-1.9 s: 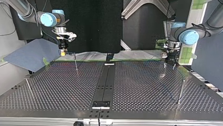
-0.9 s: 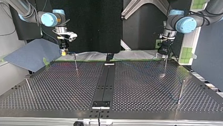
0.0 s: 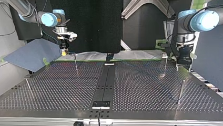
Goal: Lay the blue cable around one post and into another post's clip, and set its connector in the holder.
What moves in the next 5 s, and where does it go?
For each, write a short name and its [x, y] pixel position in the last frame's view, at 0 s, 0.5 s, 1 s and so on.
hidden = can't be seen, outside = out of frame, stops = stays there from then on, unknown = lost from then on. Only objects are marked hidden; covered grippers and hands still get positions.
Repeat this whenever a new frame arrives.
robot's left gripper: [184, 70] [204, 77] [218, 82] [216, 88] [217, 95] [216, 102] [208, 95] [196, 86] [196, 78] [196, 70] [194, 64]

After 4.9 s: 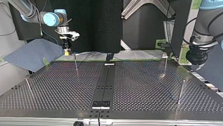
robot's left gripper: [194, 64] [194, 64] [190, 67] [167, 63] [153, 56] [143, 53] [130, 51] [119, 46] [107, 45] [106, 50] [105, 48]

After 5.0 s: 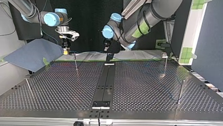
robot's left gripper: [105, 48] [102, 50] [103, 48] [102, 47] [105, 46] [101, 52] stops

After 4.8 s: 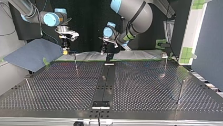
blue cable with connector: [134, 68] [132, 68] [131, 68] [129, 68] stops
robot's left gripper: [102, 54] [99, 52] [95, 50] [90, 47] [87, 47] [88, 48] [88, 49] [88, 49] [89, 50] [92, 51] [93, 50]
robot's right gripper: [66, 51] [64, 46] [60, 43] [59, 43] [60, 43] [57, 43] [50, 44] [52, 45] [59, 45] [62, 46] [59, 45]

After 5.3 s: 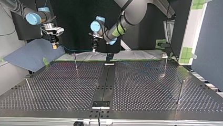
robot's left gripper: [94, 52] [91, 52] [91, 56] [91, 57] [92, 59] [92, 59] [92, 59] [92, 57] [84, 51] [76, 48] [77, 49]
robot's right gripper: [56, 46] [56, 46] [56, 46] [55, 49] [54, 51] [54, 51] [55, 50] [55, 50] [56, 50] stops

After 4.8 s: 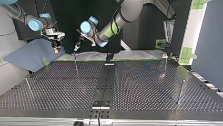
robot's left gripper: [76, 48] [80, 50] [82, 50] [83, 50] [84, 50] [89, 48] [91, 48] [94, 50] stops
robot's right gripper: [57, 50] [58, 50] [58, 50] [58, 50] [59, 48] [59, 45] [57, 46] stops

